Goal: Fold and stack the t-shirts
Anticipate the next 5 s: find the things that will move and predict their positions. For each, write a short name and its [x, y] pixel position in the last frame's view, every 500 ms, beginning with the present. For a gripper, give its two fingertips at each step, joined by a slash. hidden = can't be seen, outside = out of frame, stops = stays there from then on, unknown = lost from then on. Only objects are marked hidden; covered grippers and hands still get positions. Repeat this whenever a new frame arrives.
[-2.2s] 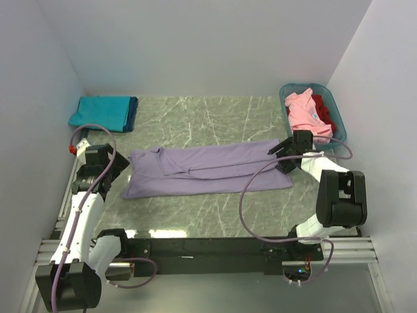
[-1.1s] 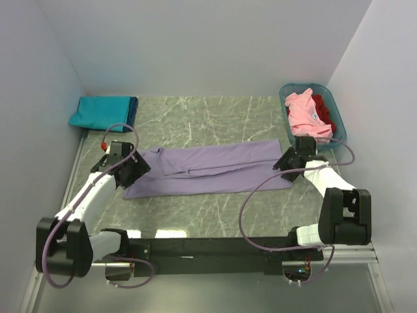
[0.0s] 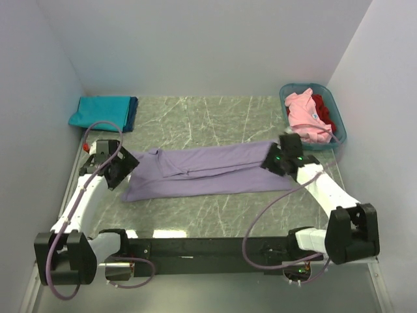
robot's left gripper: [120, 181]/[136, 165] [113, 172]/[131, 158] [114, 172]/[132, 159] [118, 173]/[136, 160] [143, 164]/[155, 156] [157, 161]/[165, 157] [154, 161]/[163, 156] [160, 159]/[166, 156] [171, 141]/[171, 141] [145, 142]/[154, 134] [119, 166]/[135, 153]
robot's right gripper: [262, 166]/[270, 170] [202, 172]/[211, 165] [198, 179]/[205, 170] [201, 171]/[209, 163] [200, 171]/[207, 164] [198, 170]/[205, 164] [198, 170]/[205, 164] [198, 170]/[205, 164] [200, 166]/[207, 160] [172, 163]/[177, 158] [160, 177]/[164, 173]

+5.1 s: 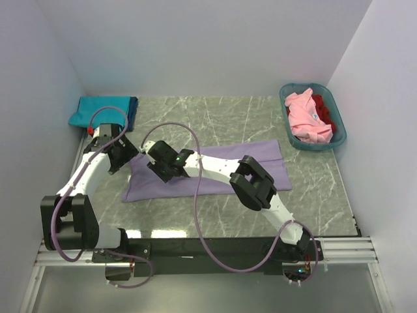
robot's left gripper: [119, 168]/[134, 155] [119, 168]/[134, 156] [120, 168]/[135, 155] [124, 170]/[139, 158] [125, 175]/[140, 163] [119, 198]/[134, 180] [127, 201]/[136, 183] [127, 197]/[133, 183] [122, 194]/[122, 193] [120, 196]/[120, 195] [118, 197]/[118, 196]
robot's right gripper: [162, 177]/[166, 173] [165, 173]/[165, 173] [169, 163]/[169, 163] [187, 143]/[187, 143] [187, 147]/[191, 145] [233, 156]/[245, 157] [281, 170]/[292, 180] [287, 177]/[293, 189] [287, 176]/[292, 187] [284, 179]/[290, 189] [284, 190]/[284, 190]

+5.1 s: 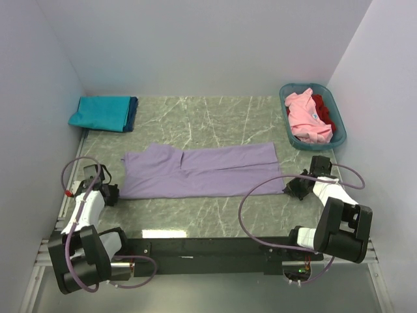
robot's left gripper: [117, 197]/[117, 196] [113, 204]/[115, 190] [112, 164]/[123, 149] [138, 144]/[148, 140] [149, 144]/[157, 141] [152, 146]/[156, 144] [153, 145]/[153, 145] [149, 138]/[149, 138] [146, 145]/[146, 145] [141, 157]/[141, 157] [139, 164]/[139, 164]
robot's right gripper: [284, 191]/[284, 191] [285, 196]/[290, 204] [267, 169]/[276, 174] [250, 169]/[259, 172] [243, 172]/[251, 174] [242, 173]/[251, 174] [242, 173]/[251, 174] [241, 174]/[249, 175] [238, 177]/[246, 177] [233, 179]/[241, 179] [234, 180]/[242, 179]

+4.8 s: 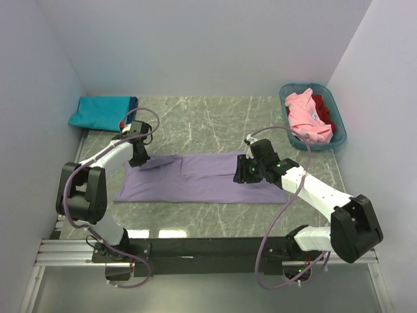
purple t-shirt: [202, 178] [202, 178] [202, 178] [202, 178] [202, 178] [202, 178] [202, 178] [203, 178] [209, 176] [215, 173] [216, 170]
robot's left gripper: [139, 164]/[139, 164] [137, 171]/[139, 170] [134, 168]/[147, 161] [166, 156]/[171, 154] [178, 166]/[183, 165] [174, 169]/[183, 167] [157, 167]/[166, 163] [156, 182]/[164, 178] [166, 160]/[174, 158] [172, 135]/[185, 137] [166, 122]/[184, 124]
robot's right gripper: [234, 180]/[241, 179] [234, 180]/[242, 179] [235, 179]/[242, 178] [236, 178]/[243, 178] [236, 178]/[244, 177] [238, 178]/[245, 177] [234, 179]/[242, 177] [235, 195]/[242, 192] [229, 199]/[236, 195] [197, 204]/[202, 199] [210, 189]/[217, 184]

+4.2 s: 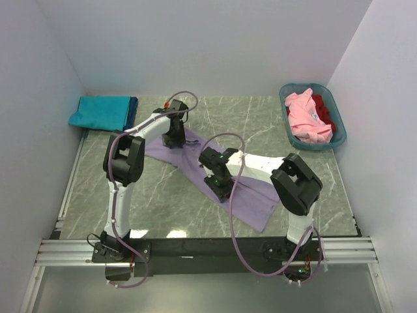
purple t-shirt: [214, 175] [215, 172] [217, 168] [218, 167] [215, 168] [207, 170] stops
robot's left gripper: [170, 148]/[180, 146] [171, 133]/[185, 136] [164, 115]/[181, 113] [163, 137]/[171, 134] [158, 136]/[166, 134] [167, 125]/[178, 124] [171, 121]/[188, 118] [162, 114]/[182, 106] [163, 202]/[184, 196] [170, 220]/[190, 217] [176, 222]/[192, 221]
robot's right gripper: [221, 202]/[227, 198] [191, 204]/[196, 198] [227, 171]/[236, 169] [236, 174]/[243, 173] [233, 179]/[238, 178] [212, 193]/[217, 191] [212, 189]/[219, 187] [228, 192]/[236, 190] [242, 213]/[251, 212] [241, 216]/[249, 216] [245, 217]/[245, 217]

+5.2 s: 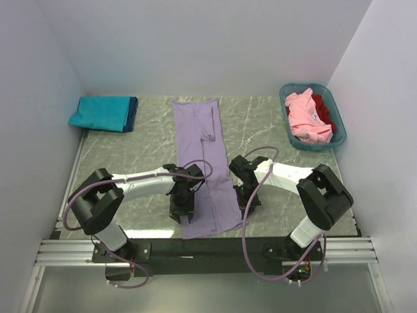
purple t-shirt: [206, 170] [206, 170] [205, 164] [203, 156] [202, 149] [201, 143] stops
robot's left gripper: [180, 222]/[190, 222] [183, 226]/[186, 226] [186, 226]/[186, 226] [187, 221]/[187, 221] [180, 166]/[180, 166] [177, 156]/[177, 156] [176, 155]/[176, 155] [165, 153]/[180, 146] [184, 165]/[187, 162] [186, 175]/[188, 174] [186, 178]/[188, 176]
robot's right gripper: [243, 218]/[243, 218] [240, 215]/[240, 215] [241, 215]/[241, 215] [237, 205]/[237, 205] [227, 161]/[227, 161] [228, 148]/[228, 148] [226, 148]/[226, 148] [226, 146]/[232, 146] [204, 160]/[213, 156] [203, 167]/[205, 166] [201, 163]/[203, 162]

